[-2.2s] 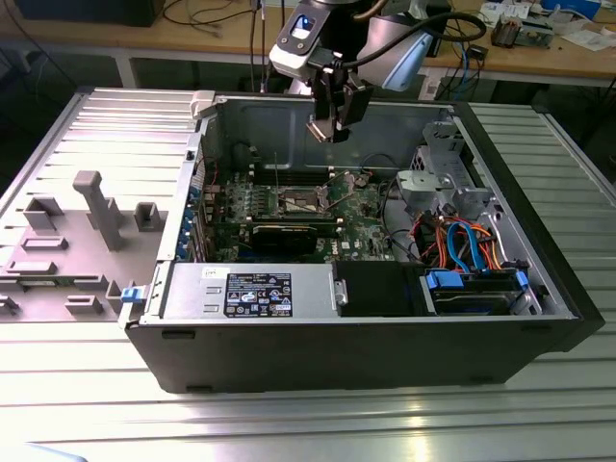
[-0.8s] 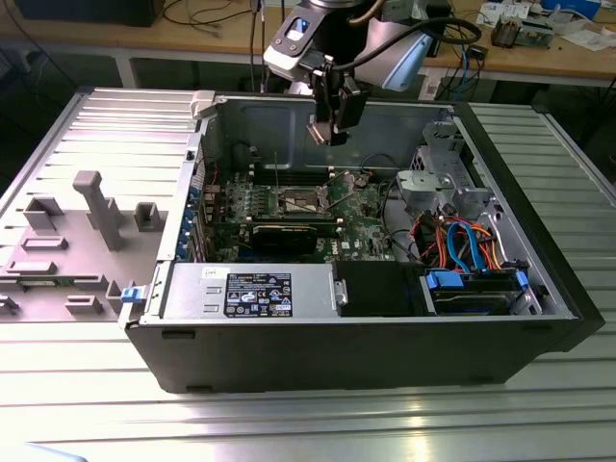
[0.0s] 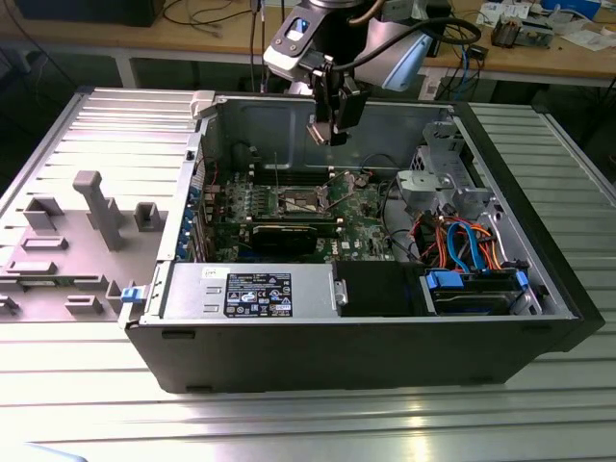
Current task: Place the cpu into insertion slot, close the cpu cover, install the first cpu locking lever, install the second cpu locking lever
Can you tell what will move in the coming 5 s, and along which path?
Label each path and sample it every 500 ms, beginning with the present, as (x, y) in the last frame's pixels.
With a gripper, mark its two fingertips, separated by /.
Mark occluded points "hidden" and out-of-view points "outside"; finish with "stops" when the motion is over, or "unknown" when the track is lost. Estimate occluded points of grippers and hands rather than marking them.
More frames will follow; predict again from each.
silver cpu chip: (325, 131) (325, 131) (325, 132) (325, 132) (325, 133) (325, 136) (324, 140) (324, 143) (323, 145) (323, 145) (322, 151)
gripper: (336, 143)/(324, 125) (336, 143)/(324, 125) (335, 144)/(325, 126) (335, 144)/(325, 126) (335, 145)/(326, 127) (333, 150)/(326, 132) (331, 157)/(324, 138) (330, 157)/(324, 138) (330, 157)/(324, 138) (330, 157)/(324, 138) (327, 163)/(324, 144)

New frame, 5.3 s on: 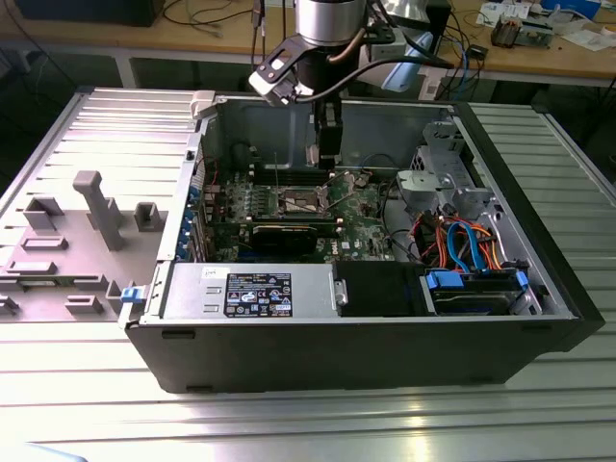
silver cpu chip: (321, 156) (321, 156) (321, 156) (321, 156) (321, 156) (316, 160) (313, 162) stops
gripper: (326, 167)/(323, 148) (325, 167)/(323, 148) (325, 167)/(322, 148) (324, 167)/(322, 148) (324, 167)/(321, 149) (317, 170)/(315, 151) stops

